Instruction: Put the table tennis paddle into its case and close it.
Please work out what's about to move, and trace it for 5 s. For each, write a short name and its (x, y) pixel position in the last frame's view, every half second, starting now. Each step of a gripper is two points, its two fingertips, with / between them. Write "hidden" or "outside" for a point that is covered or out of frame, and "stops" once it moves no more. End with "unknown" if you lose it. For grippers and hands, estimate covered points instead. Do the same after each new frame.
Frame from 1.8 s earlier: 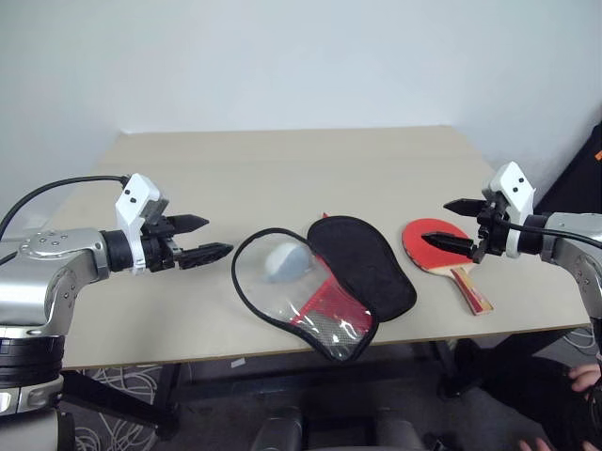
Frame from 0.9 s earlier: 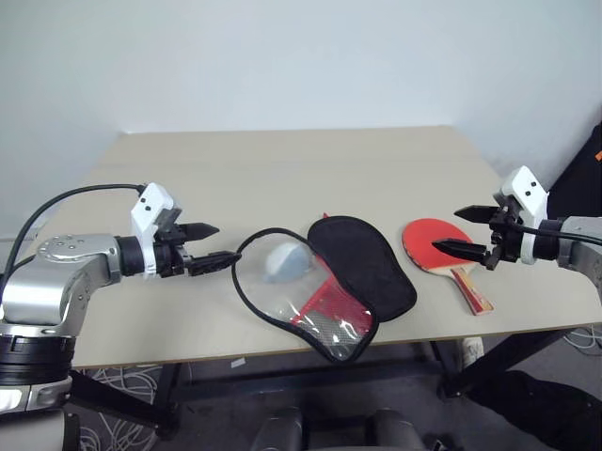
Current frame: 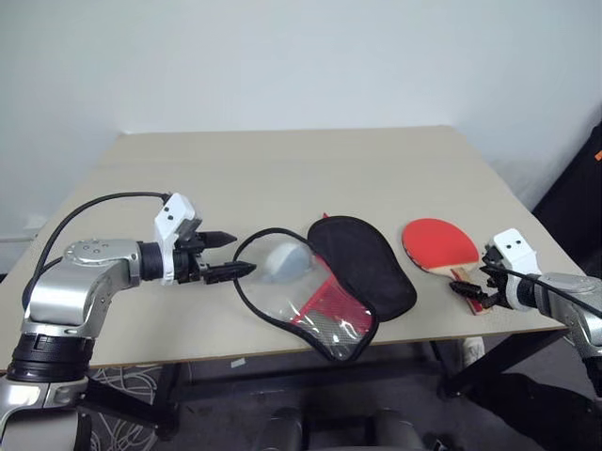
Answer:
red table tennis paddle: (446, 258) (447, 257) (419, 212) (368, 235) (356, 249) (355, 255) (355, 256) (353, 256) (349, 256) stops
left gripper: (237, 239)/(257, 267) (239, 239)/(258, 267) (238, 238)/(258, 266) (237, 239)/(257, 267) (237, 240)/(257, 267) (237, 239)/(257, 266) (237, 238)/(258, 265) (235, 237)/(256, 264) (233, 236)/(254, 263) (232, 237)/(254, 263) (216, 247)/(235, 269)
right gripper: (477, 268)/(449, 285) (472, 272)/(454, 279) (442, 237)/(426, 241) (394, 257)/(379, 261) (382, 272)/(369, 276) (379, 276)/(366, 283) (379, 278)/(366, 286) (379, 277)/(365, 285) (376, 275)/(363, 283) (376, 271)/(360, 286) (428, 226)/(403, 242)

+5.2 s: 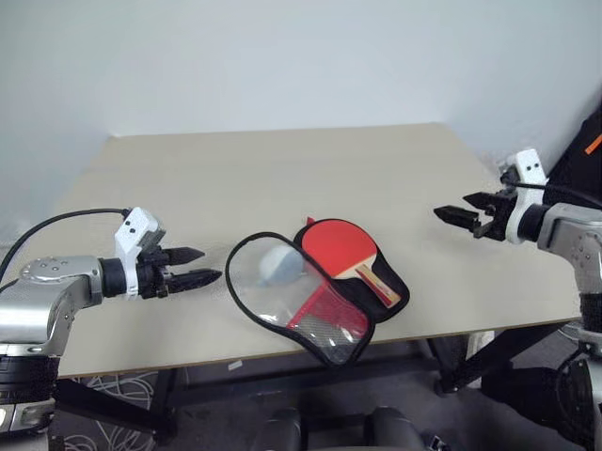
red table tennis paddle: (346, 258) (349, 258) (350, 259) (351, 259) (353, 259) (355, 259) (357, 259) (353, 259) (340, 266) (337, 297) (337, 297)
red and black paddle case: (319, 288) (327, 284) (348, 268) (355, 267) (358, 267) (360, 267) (364, 265) (357, 266) (343, 275) (340, 312) (339, 315)
blue and white pom-pom zipper pull: (280, 265) (282, 264) (283, 263) (282, 262) (283, 261) (286, 259) (290, 257) (282, 259) (270, 262) (265, 272) (265, 272)
left gripper: (205, 254)/(223, 273) (253, 260)/(261, 268) (313, 257)/(317, 261) (347, 292)/(351, 296) (367, 306)/(370, 311) (379, 307)/(382, 312) (384, 293)/(387, 297) (360, 299)/(363, 303) (336, 309)/(338, 315) (318, 350)/(319, 356) (324, 358)/(325, 364)
right gripper: (462, 197)/(433, 210) (457, 199)/(434, 223) (444, 214)/(430, 248) (436, 223)/(423, 258) (428, 225)/(416, 260) (422, 222)/(408, 256) (420, 222)/(406, 256) (420, 221)/(405, 254) (416, 221)/(402, 254) (410, 222)/(397, 256) (408, 223)/(395, 256)

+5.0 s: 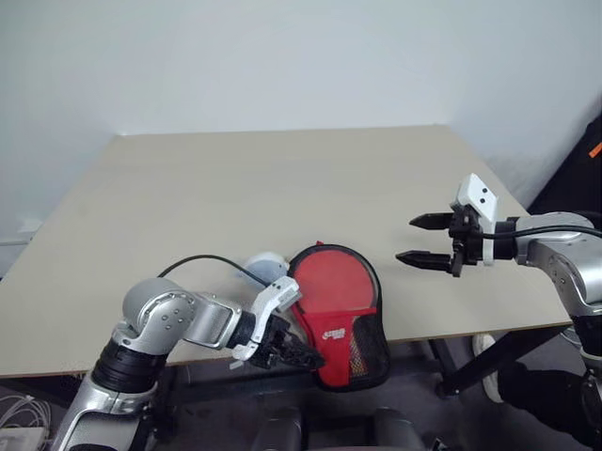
blue and white pom-pom zipper pull: (265, 272) (265, 272) (265, 272) (269, 273) (270, 278) (262, 272) (254, 255) (265, 238) (288, 218) (332, 204) (386, 253)
left gripper: (324, 358)/(325, 364) (277, 268)/(281, 277) (227, 243)/(246, 251) (246, 255)/(264, 260) (258, 270)/(273, 276) (251, 268)/(264, 271) (243, 251)/(256, 251) (255, 234)/(268, 234) (279, 214)/(290, 215) (326, 199)/(335, 200) (381, 248)/(389, 254)
right gripper: (408, 223)/(395, 256) (377, 226)/(358, 255) (328, 255)/(320, 261) (321, 268)/(315, 273) (316, 276)/(313, 280) (315, 277)/(312, 280) (313, 279)/(310, 283) (311, 283)/(308, 287) stops

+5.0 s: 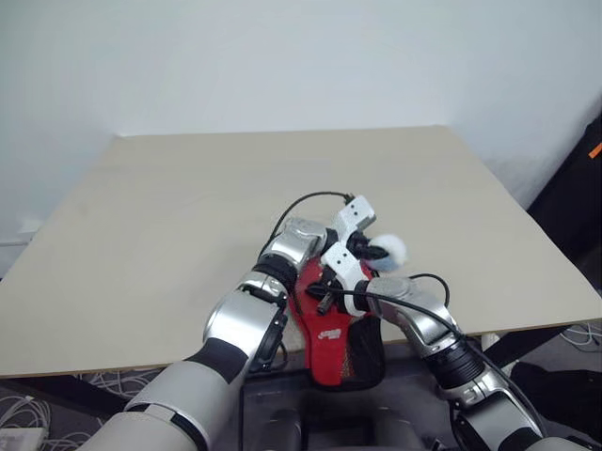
blue and white pom-pom zipper pull: (386, 253) (371, 254) (362, 214) (370, 236) (393, 264) (397, 269) (396, 269) (395, 267) (405, 267) (435, 305) (440, 357)
left gripper: (381, 248)/(389, 254) (367, 244)/(373, 262) (356, 202)/(363, 214) (366, 225)/(373, 234) (366, 220)/(378, 242) (352, 246)/(357, 253) (344, 266)/(346, 270) (338, 275)/(340, 279) (334, 279)/(336, 283) stops
right gripper: (309, 287)/(306, 290) (306, 289)/(302, 293) (327, 294)/(319, 310) (355, 256)/(339, 291) (356, 259)/(342, 295) (387, 246)/(373, 278) (401, 246)/(391, 272) (404, 253)/(399, 269) (415, 254)/(414, 268) (444, 288)/(450, 305) (450, 338)/(459, 359)

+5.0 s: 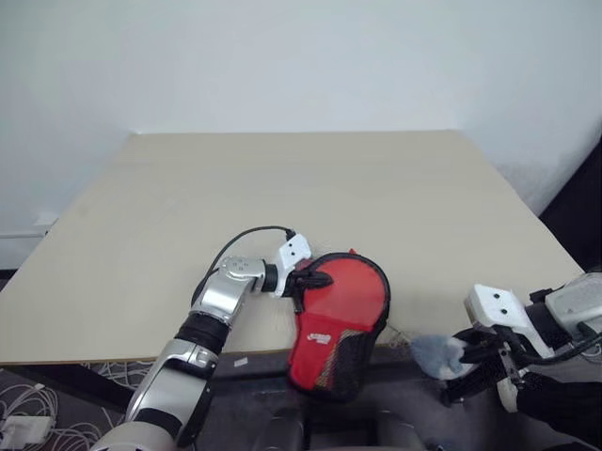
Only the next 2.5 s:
blue and white pom-pom zipper pull: (440, 357) (426, 344) (416, 356) (406, 379) (397, 411) (392, 431)
left gripper: (331, 277)/(333, 281) (338, 276)/(340, 280) (349, 281)/(351, 285) (354, 285)/(356, 289) (358, 285)/(360, 289) (361, 287)/(363, 290)
right gripper: (450, 338)/(459, 359) (435, 327)/(443, 347) (426, 339)/(433, 359) (417, 363)/(425, 384) (408, 397)/(420, 418) (397, 412)/(417, 445)

